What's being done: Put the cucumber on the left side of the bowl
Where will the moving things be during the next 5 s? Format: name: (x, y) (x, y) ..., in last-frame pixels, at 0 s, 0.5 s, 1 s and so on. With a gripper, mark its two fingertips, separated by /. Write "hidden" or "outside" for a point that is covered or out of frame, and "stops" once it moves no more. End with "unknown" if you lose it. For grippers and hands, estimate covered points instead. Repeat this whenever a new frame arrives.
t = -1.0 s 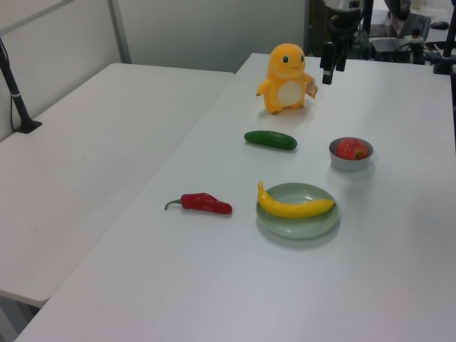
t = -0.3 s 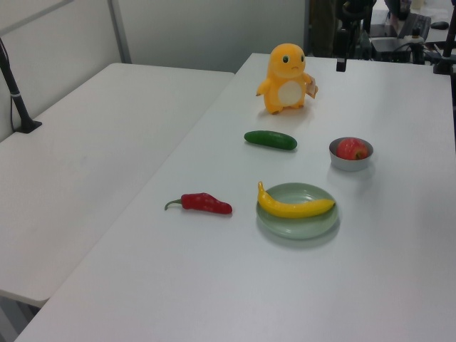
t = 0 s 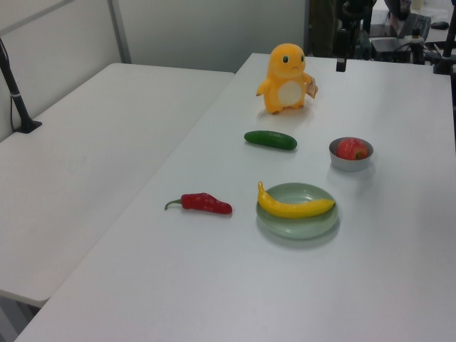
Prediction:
green cucumber: (271, 140) (271, 140) (271, 140) (271, 140) (271, 140) (271, 140) (270, 134) (276, 123) (301, 123) (320, 139) (326, 153)
gripper: (350, 58)/(341, 71) (342, 61)/(333, 73) (319, 71)/(305, 82) (301, 92)/(287, 104) (295, 112)/(283, 127) (291, 126)/(279, 142) (285, 134)/(280, 143) (282, 117)/(277, 126) (317, 118)/(312, 128) (334, 132)/(330, 142) (339, 146)/(336, 157)

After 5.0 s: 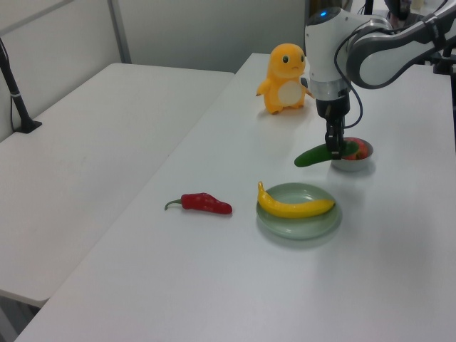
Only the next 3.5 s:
green cucumber: (326, 153) (335, 162) (338, 164) (340, 164) (347, 173) stops
gripper: (339, 147)/(337, 157) (348, 156)/(345, 167) (351, 158)/(348, 169) (352, 157)/(349, 168) (354, 154)/(349, 170) (345, 139)/(337, 159) (323, 97)/(312, 115) (325, 75)/(310, 87)

